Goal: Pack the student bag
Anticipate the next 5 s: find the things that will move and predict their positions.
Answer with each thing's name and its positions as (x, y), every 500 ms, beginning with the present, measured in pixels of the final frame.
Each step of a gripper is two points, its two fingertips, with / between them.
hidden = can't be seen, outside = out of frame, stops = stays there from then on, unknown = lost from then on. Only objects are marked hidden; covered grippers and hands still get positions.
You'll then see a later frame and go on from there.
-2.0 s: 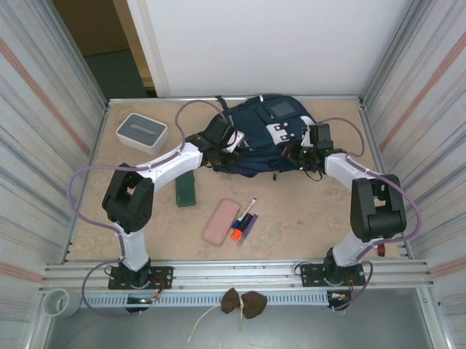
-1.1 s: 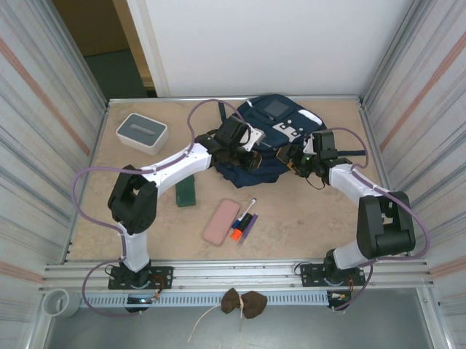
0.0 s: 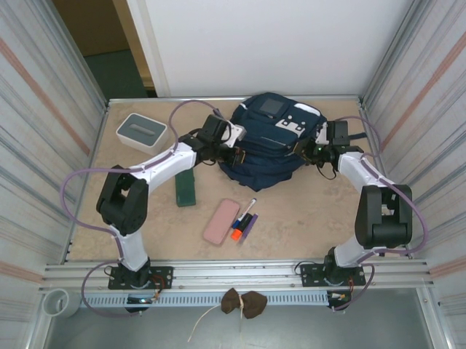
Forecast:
navy blue backpack: (271, 140) (274, 144) (275, 147) (275, 146) (275, 146) (273, 146) (273, 147) (273, 147) (274, 148) (270, 148) (264, 149)
left gripper: (245, 153)/(241, 163) (256, 158)/(252, 167) (262, 161)/(258, 171) (262, 163)/(258, 172) (260, 165)/(256, 174) (268, 164)/(263, 173) (276, 167)/(271, 176) (277, 169)/(272, 178) (251, 164)/(247, 173) (235, 157)/(232, 165) (216, 163)/(213, 176)
right gripper: (296, 148)/(299, 153) (287, 153)/(287, 160) (283, 157)/(283, 164) (288, 159)/(289, 166) (297, 157)/(300, 164) (304, 147)/(306, 154) (302, 147)/(304, 154) (294, 155)/(297, 162) (297, 157)/(300, 164) (291, 155)/(295, 162) (278, 144)/(282, 152)

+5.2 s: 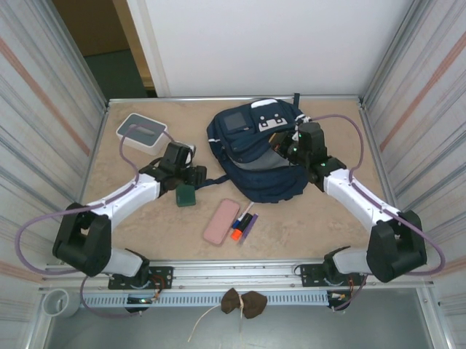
navy blue backpack: (261, 149) (260, 149) (258, 148) (256, 148) (256, 145) (255, 143) (254, 140) (254, 140) (254, 140) (254, 138) (256, 136)
dark green case: (185, 182) (191, 178) (198, 174) (204, 170) (218, 160) (231, 151) (241, 147) (242, 150) (242, 151) hidden hidden
orange and black highlighter: (242, 227) (243, 227) (244, 228) (245, 228) (248, 229) (251, 229) stops
purple pen: (248, 229) (249, 230) (251, 230) (252, 230) (255, 231) (258, 231) stops
left gripper: (205, 169)/(203, 185) (208, 174)/(200, 184) (212, 178)/(198, 183) (215, 182)/(195, 182) (228, 169)/(209, 168) (242, 156)/(224, 154) (249, 151)/(233, 147) (250, 158)/(239, 158) (250, 164)/(246, 174) (252, 146)/(248, 159) (257, 140)/(253, 153)
right gripper: (271, 138)/(275, 147) (267, 132)/(271, 140) (262, 125)/(266, 134) (258, 119)/(262, 127) (257, 116)/(262, 125) (256, 113)/(262, 122) (257, 113)/(262, 121) (258, 115)/(264, 123) stops

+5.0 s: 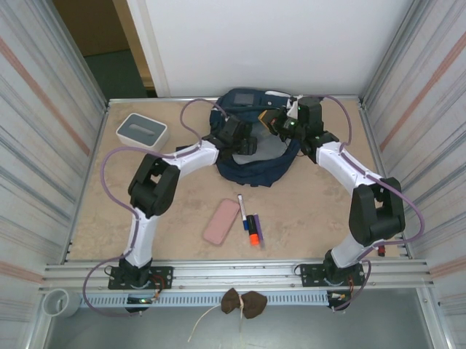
navy blue backpack: (256, 136) (255, 138) (255, 139) (255, 139) (254, 139) (255, 139) (255, 139) (255, 138) (258, 137) (266, 136) (267, 136)
dark green case: hidden (242, 135) (242, 135) (242, 135) (242, 135) hidden hidden hidden (245, 137) (253, 136) (253, 136)
pink pencil case: (221, 222) (221, 222) (221, 222) (221, 222) (227, 209) (242, 178) (256, 153) (262, 153) (263, 154) (268, 153) (269, 154)
left gripper: (257, 140)/(253, 153) (242, 160)/(237, 173) (233, 199)/(224, 210) (233, 224)/(219, 228) (238, 217)/(220, 212) (252, 186)/(235, 182) (266, 160)/(248, 156) (268, 158)/(252, 158) (250, 160)/(243, 172) (256, 140)/(251, 144) (260, 144)/(255, 150)
right gripper: (260, 116)/(267, 125) (261, 118)/(267, 127) (260, 120)/(266, 128) (258, 121)/(265, 130) (257, 121)/(264, 130) (255, 121)/(262, 129) (254, 119)/(261, 128) (257, 119)/(264, 127) (265, 126)/(271, 134) (270, 129)/(276, 136) (272, 132)/(277, 139)

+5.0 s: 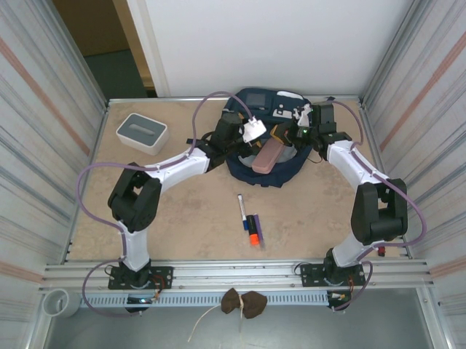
dark green case: (253, 136) (254, 138) (254, 139) (254, 140) (254, 141) (252, 142) (252, 143) (251, 144) (250, 145) stops
right gripper: (272, 132)/(277, 139) (272, 134)/(277, 140) (271, 144)/(274, 151) (271, 154)/(271, 162) (270, 164)/(267, 173) (272, 161)/(270, 170) (279, 153)/(277, 160) (278, 150)/(276, 157) (275, 148)/(273, 156) (272, 147)/(270, 156) (280, 152)/(279, 160)

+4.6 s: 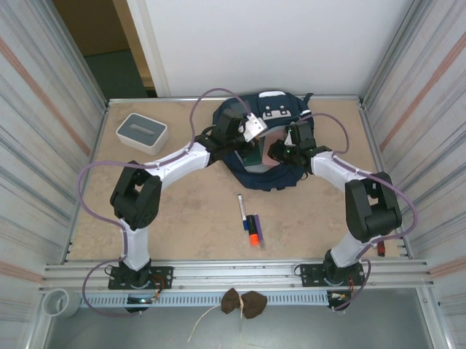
navy blue backpack: (264, 139) (262, 140) (259, 140) (237, 137) (225, 138) (224, 138) (227, 137) (236, 137) (240, 137) stops
dark green case: (249, 145) (247, 147) (245, 149) (236, 152) hidden hidden hidden hidden hidden hidden hidden
pink pencil case: (274, 148) (272, 148) (269, 148) (255, 142) hidden hidden hidden hidden hidden hidden hidden
left gripper: (253, 143)/(249, 148) (253, 141)/(249, 147) (252, 140)/(248, 147) (245, 144)/(241, 153) (264, 143)/(260, 152) (239, 153)/(232, 162) (208, 163)/(201, 170) (207, 169)/(201, 173) (212, 168)/(206, 172) (213, 165)/(207, 169) (215, 163)/(208, 167)
right gripper: (272, 147)/(269, 156) (282, 153)/(281, 161) (290, 159)/(290, 166) (278, 137)/(279, 144) (278, 118)/(282, 128) (270, 135)/(272, 144) (273, 147)/(273, 155) (288, 139)/(287, 146) (282, 139)/(281, 148) (264, 145)/(265, 152) (246, 151)/(249, 153)

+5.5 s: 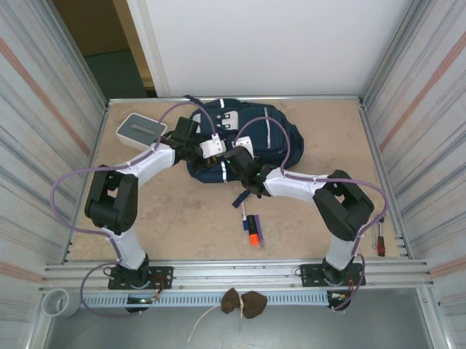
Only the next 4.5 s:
navy blue backpack: (242, 139) (242, 139) (241, 140) (234, 142) (229, 144) (226, 145) (224, 147) (221, 148) (216, 149) (216, 149)
white marker with blue cap: (244, 212) (244, 212) (243, 212) (241, 212) (234, 213) (228, 214) (223, 215) stops
left gripper: (216, 161)/(210, 166) (216, 161)/(210, 166) (213, 162)/(207, 167) (209, 164)/(202, 169) (235, 170)/(229, 174) (239, 171)/(234, 175) (228, 170)/(223, 173) (228, 171)/(223, 175) (233, 171)/(228, 175) (223, 167)/(217, 171)
right gripper: (228, 157)/(232, 154) (240, 155)/(245, 152) (259, 161)/(260, 170) (267, 162)/(268, 171) (260, 164)/(261, 173) (257, 164)/(258, 173) (258, 163)/(259, 172) (253, 163)/(255, 172) (248, 162)/(249, 170) (249, 157)/(251, 165)

